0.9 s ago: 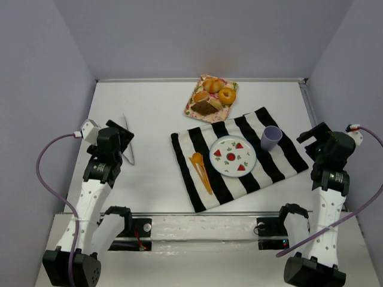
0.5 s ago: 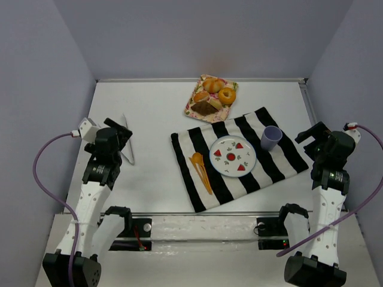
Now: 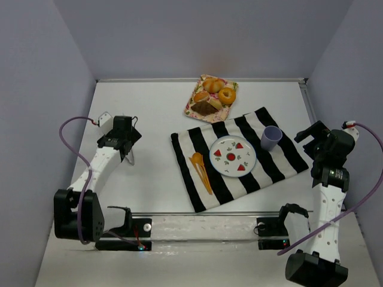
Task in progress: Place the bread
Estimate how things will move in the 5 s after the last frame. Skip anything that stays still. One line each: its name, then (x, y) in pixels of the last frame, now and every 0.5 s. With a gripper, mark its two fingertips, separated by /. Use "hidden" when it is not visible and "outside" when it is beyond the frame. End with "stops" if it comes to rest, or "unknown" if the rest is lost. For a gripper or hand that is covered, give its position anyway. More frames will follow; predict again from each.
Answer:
metal tongs: (121, 141) (121, 141) (122, 139) (124, 136) (134, 119) (176, 114) (192, 115) (196, 116) (198, 117) stops
robot's left gripper: (117, 150)/(132, 136) (119, 152)/(135, 142) (116, 147)/(131, 137) (120, 144)/(128, 139) (128, 121)/(133, 118) (179, 115)/(187, 114) (191, 122)/(199, 118) (191, 124)/(199, 118) (194, 123)/(203, 116) stops
robot's right gripper: (298, 133)/(315, 148) (298, 132)/(315, 147) (301, 131)/(317, 146) (301, 130)/(318, 145) (302, 130)/(319, 145) (301, 132)/(318, 147) (302, 132)/(319, 147) (304, 133)/(321, 149) (305, 133)/(322, 149) stops

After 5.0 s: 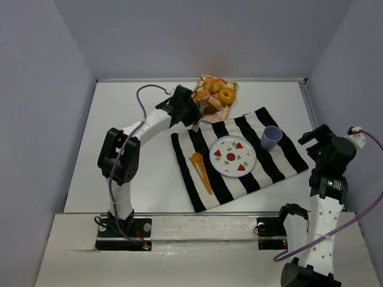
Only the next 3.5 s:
metal tongs: (199, 116) (196, 121) (210, 163) (215, 167) (207, 149) (144, 139) (142, 160) (142, 160)
brown croissant: (205, 108) (206, 111) (227, 152) (225, 159) stops
robot's left gripper: (196, 121)/(203, 116) (192, 125)/(200, 123) (204, 164)/(212, 167) (203, 167)/(218, 173) (196, 149)/(211, 152) (140, 145)/(152, 140) (134, 167)/(151, 158) (123, 135)/(140, 121)

